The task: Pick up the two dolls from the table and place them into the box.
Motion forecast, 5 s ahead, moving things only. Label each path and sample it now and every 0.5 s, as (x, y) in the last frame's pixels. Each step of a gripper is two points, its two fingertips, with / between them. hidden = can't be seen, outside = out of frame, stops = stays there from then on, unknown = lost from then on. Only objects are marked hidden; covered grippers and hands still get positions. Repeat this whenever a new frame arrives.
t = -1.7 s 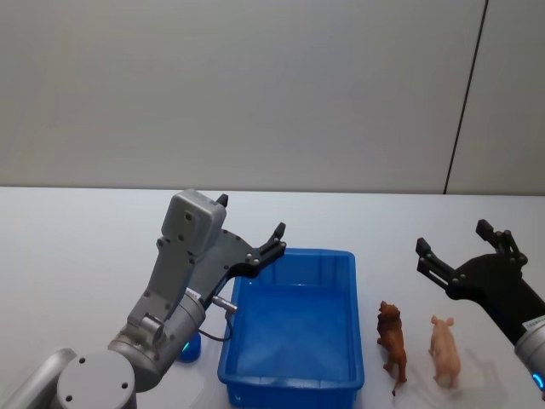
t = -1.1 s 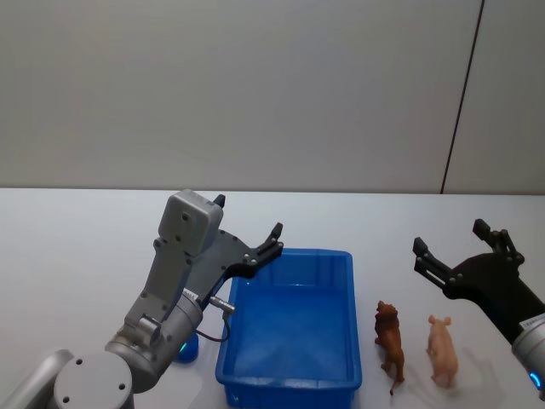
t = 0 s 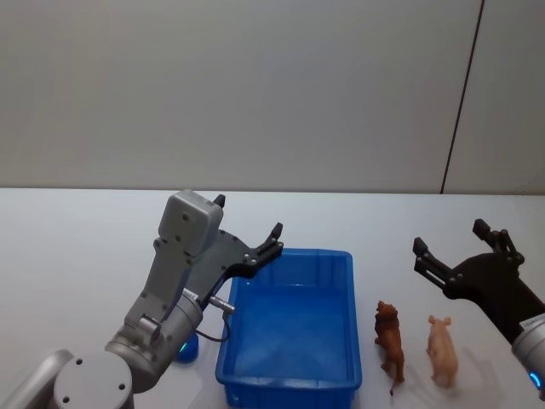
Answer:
pink toy pig: (443, 351) (443, 351) (443, 351) (443, 351) (443, 351) (443, 351) (444, 350) (445, 344) (445, 323) (418, 284) (360, 286)
robot's right gripper: (416, 247)/(472, 228) (416, 247)/(472, 228) (425, 260)/(481, 243) (433, 292)/(489, 279) (431, 324)/(486, 311) (427, 346)/(482, 333) (424, 354)/(474, 343) (433, 353)/(458, 348) (433, 330)/(453, 325) (410, 291)/(430, 285) (353, 283)/(372, 274)

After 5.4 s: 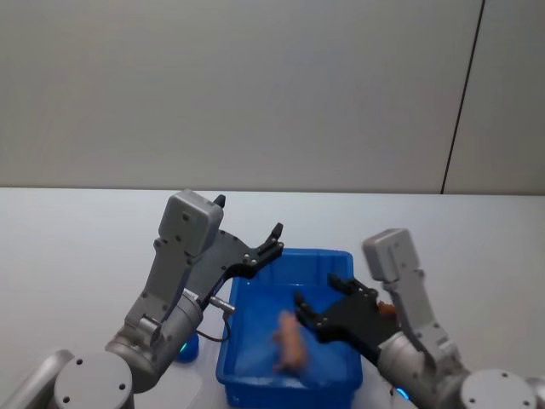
pink toy pig: (290, 343) (271, 356) (267, 359) stops
brown toy lion: (390, 342) (390, 342) (390, 342) (390, 342) (390, 342) (390, 342) (390, 340) (385, 324) (366, 292) (329, 287) (311, 333)
robot's right gripper: (297, 300)/(326, 283) (286, 313)/(333, 287) (329, 322)/(379, 299) (372, 335)/(425, 315) (384, 347)/(437, 329) (374, 352)/(422, 336) (377, 355)/(403, 348) (380, 344)/(395, 340) (361, 309)/(376, 303) (312, 296)/(330, 287) (289, 300)/(328, 279)

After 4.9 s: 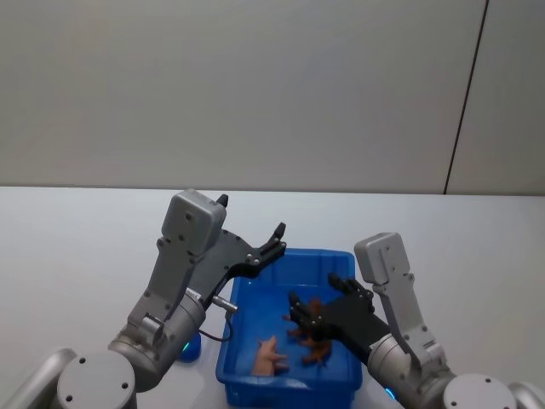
blue rubber toy: (182, 343) (182, 343) (182, 343) (182, 343) (182, 343) (182, 343) (182, 343) (182, 343) (182, 343) (182, 341) (182, 330)
robot's left gripper: (220, 197)/(275, 224) (220, 197)/(275, 224) (220, 197)/(275, 224) (220, 198)/(274, 224) (204, 209)/(258, 232) (182, 236)/(234, 253) (162, 266)/(212, 278) (152, 290)/(202, 299) (151, 312)/(199, 318) (163, 327)/(192, 331) (170, 328)/(185, 330)
robot's right gripper: (289, 299)/(324, 281) (316, 298)/(366, 277) (374, 299)/(428, 283) (401, 302)/(457, 288) (410, 303)/(466, 290) stops

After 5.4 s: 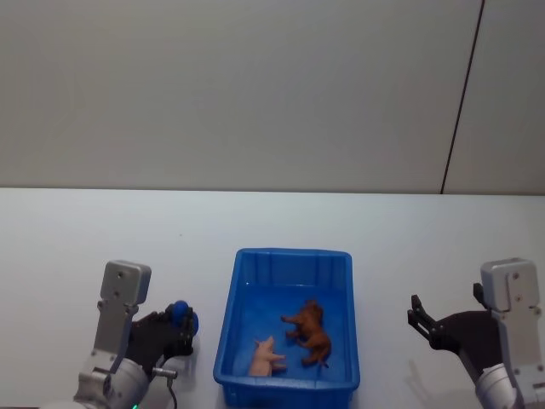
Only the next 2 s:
blue rubber toy: (182, 321) (209, 294) (235, 266) (298, 311) (327, 336)
robot's left gripper: (172, 307)/(184, 309) (190, 268)/(198, 271) (227, 248)/(233, 251) (257, 240)/(283, 257) (263, 235)/(306, 267)

